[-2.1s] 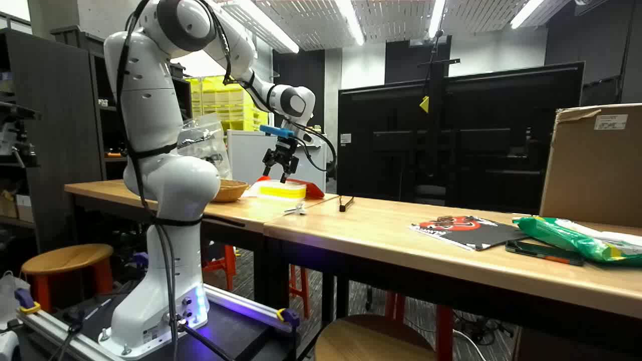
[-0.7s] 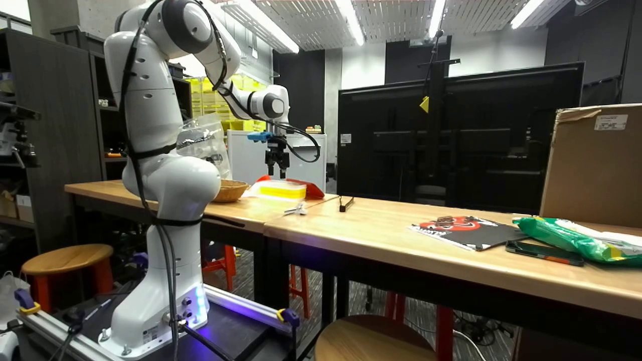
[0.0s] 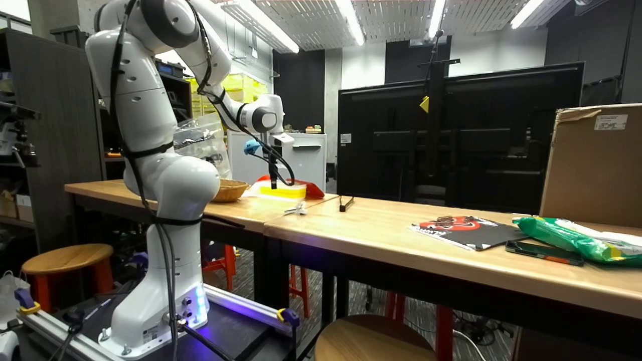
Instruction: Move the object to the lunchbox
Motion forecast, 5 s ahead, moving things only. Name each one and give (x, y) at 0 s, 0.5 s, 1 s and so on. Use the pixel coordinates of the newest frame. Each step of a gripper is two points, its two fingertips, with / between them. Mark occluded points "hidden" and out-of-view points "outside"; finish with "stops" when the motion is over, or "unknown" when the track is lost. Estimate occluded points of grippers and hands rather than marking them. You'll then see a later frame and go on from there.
gripper: (274, 188)/(273, 181) (261, 178)/(267, 170) (242, 164)/(251, 159) (234, 159)/(246, 159) (241, 167)/(254, 167) (244, 175)/(259, 176) (250, 177)/(266, 178) (257, 178)/(273, 178) (259, 179)/(274, 180) (259, 179)/(274, 180) (261, 186)/(277, 188)

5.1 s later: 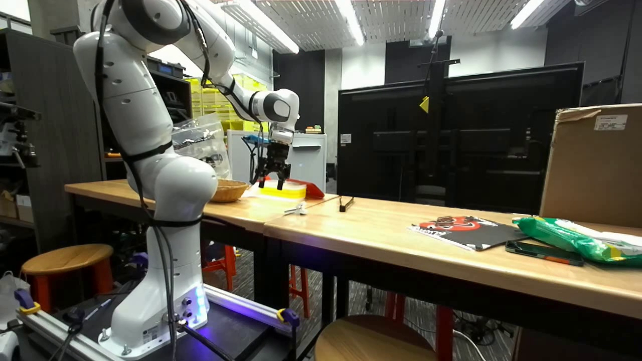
gripper: (262, 188)/(278, 189) (275, 192)/(290, 194) (280, 191)/(294, 191) (288, 193)/(302, 191) (297, 194)/(310, 190) (298, 199)/(310, 194) (296, 203)/(307, 198) (294, 204)/(305, 200) (291, 209)/(303, 204) (293, 209)/(301, 206) (296, 207)/(300, 205)

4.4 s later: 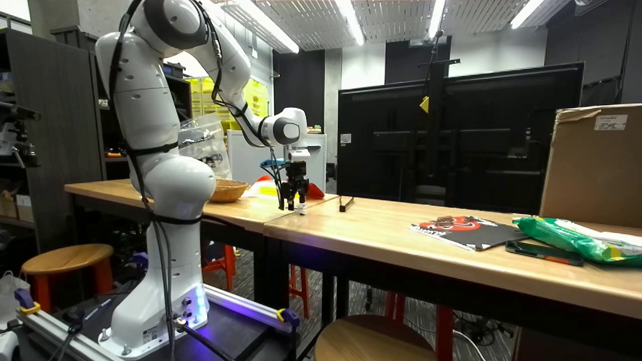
small white plastic object: (297, 210) (297, 209) (298, 209) (294, 189) (290, 167) (282, 160) (283, 166) (282, 163) (286, 165) (291, 168) (294, 173)
gripper: (292, 210)/(301, 206) (296, 208)/(300, 205) (296, 207)/(300, 205) (296, 199)/(300, 198) (288, 168)/(292, 167) (280, 158)/(282, 158) (282, 166)/(282, 166) (281, 162)/(281, 163) (282, 163)/(280, 164) (290, 166)/(287, 167) (295, 167)/(291, 169)

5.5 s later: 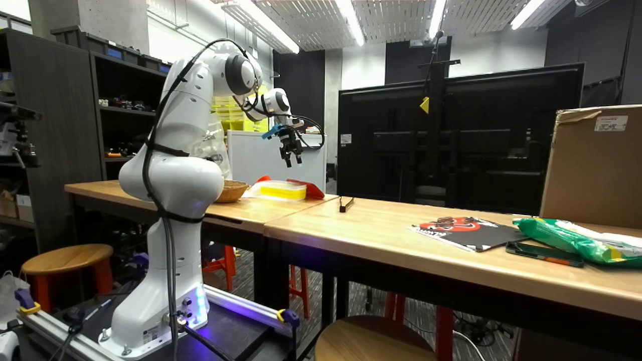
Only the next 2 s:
gripper: (299, 163)/(290, 166) (300, 159)/(292, 163) (287, 168)/(285, 169) (277, 180)/(278, 180) (271, 185)/(272, 185)

